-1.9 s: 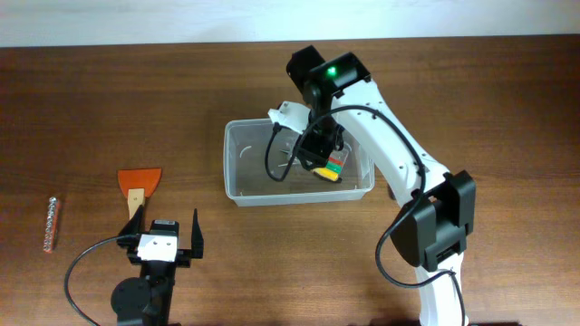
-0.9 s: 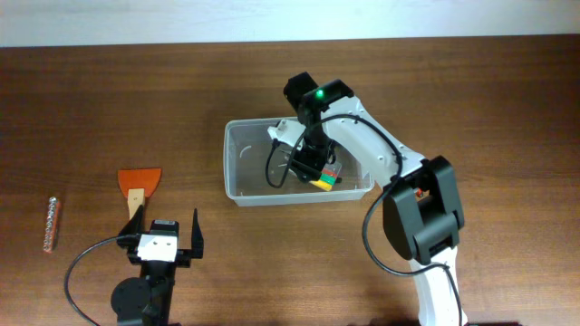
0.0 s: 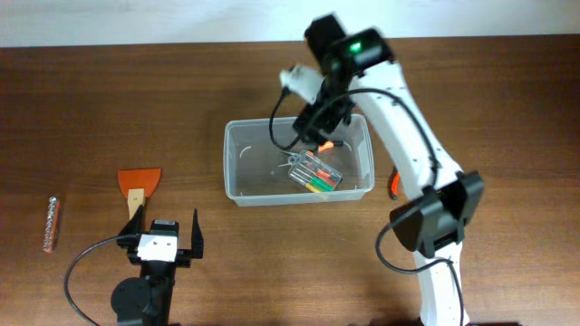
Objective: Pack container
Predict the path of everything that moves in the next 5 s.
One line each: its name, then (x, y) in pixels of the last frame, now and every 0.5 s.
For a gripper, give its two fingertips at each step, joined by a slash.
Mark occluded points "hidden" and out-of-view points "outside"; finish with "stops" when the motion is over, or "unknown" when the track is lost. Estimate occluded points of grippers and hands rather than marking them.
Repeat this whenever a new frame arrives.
robot's right gripper: (305, 141)/(328, 108) (394, 95)/(438, 74) (438, 153)/(487, 143) (416, 175)/(451, 159) (417, 166)/(451, 149) (414, 174)/(445, 155) (409, 180)/(439, 163) (407, 185)/(437, 168) stops

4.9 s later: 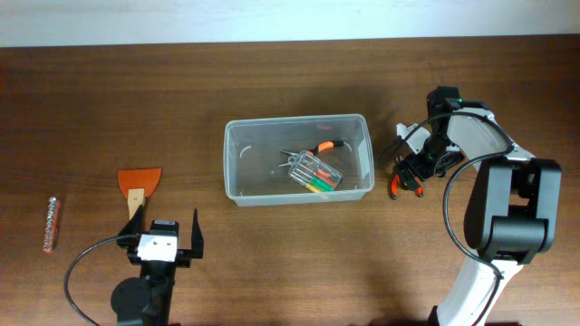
red-handled cutting pliers: (405, 178) (405, 178) (405, 178) (405, 178) (405, 178) (404, 178) (404, 178) (404, 177) (404, 171) (401, 145) (399, 118)
robot's right gripper: (405, 188)/(434, 170) (404, 187)/(435, 170) (406, 187)/(437, 170) (406, 187)/(437, 170) (412, 184)/(433, 173) (403, 181)/(420, 171) (405, 179)/(414, 173) (408, 176)/(410, 175) (412, 173)/(412, 173) (429, 147)/(429, 147) (430, 105)/(430, 105)

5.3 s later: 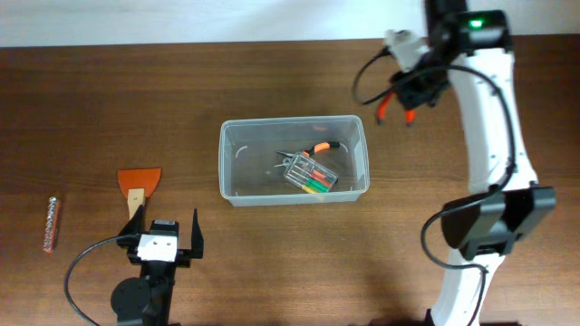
red-handled cutting pliers: (397, 102) (333, 128) (311, 129) (308, 137) (312, 151) (316, 155) (322, 155) stops
robot's right gripper: (396, 99)/(396, 99) (328, 129)/(329, 129) (313, 125)/(313, 125) (315, 140)/(316, 141) (318, 156)/(319, 157) (317, 156)/(321, 158) (311, 148)/(326, 160) (320, 104)/(352, 129) (466, 54)/(513, 82) (532, 103)/outside (499, 113)/(548, 121)

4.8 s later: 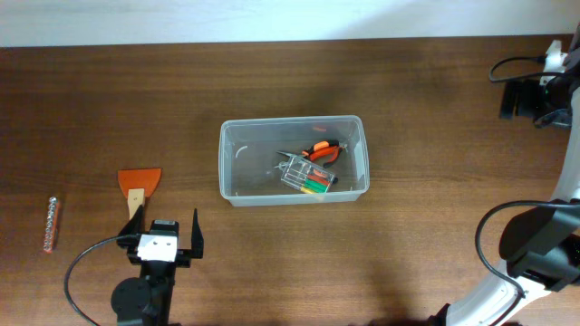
robot's left gripper: (143, 208)/(193, 212) (144, 207)/(194, 212) (92, 225)/(148, 213) (79, 218)/(128, 201) (87, 220)/(131, 205) (84, 189)/(132, 188) (89, 186)/(137, 185) (108, 208)/(153, 206) (97, 213)/(142, 207) (107, 207)/(149, 200) (115, 219)/(155, 212)

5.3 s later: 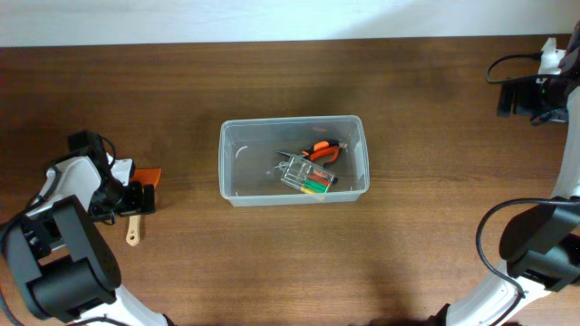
orange scraper with wooden handle: (138, 201) (138, 201) (138, 201) (138, 201) (137, 201) (137, 201) (136, 201) (134, 191) (141, 144) (220, 119) (278, 131)
robot's left gripper: (112, 219)/(153, 212) (113, 219)/(153, 213) (113, 217)/(153, 214) (122, 214)/(155, 213) (129, 215)/(148, 214) (129, 221)/(143, 220) (132, 221)/(139, 221) (132, 216)/(139, 215) (124, 145)/(131, 145) (195, 104)/(201, 106) (265, 150)/(269, 154)

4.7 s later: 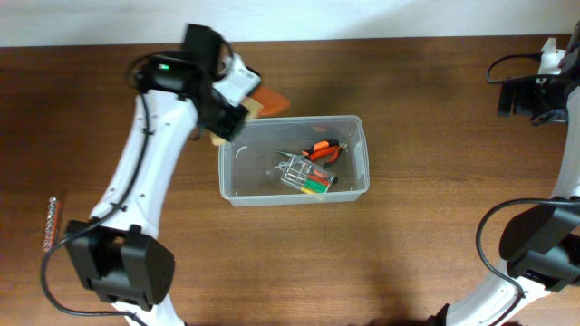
orange scraper with wooden handle: (251, 110) (295, 146) (299, 151) (290, 158) (279, 160) (274, 159) stops
robot's left gripper: (233, 124)/(238, 127) (274, 155)/(277, 160) (279, 157)/(282, 162) (277, 153)/(282, 164) (277, 131)/(287, 149) (172, 64)/(217, 90) (59, 103)/(115, 98) (18, 189)/(81, 171) outside/(59, 190) outside/(32, 189) outside/(52, 202)

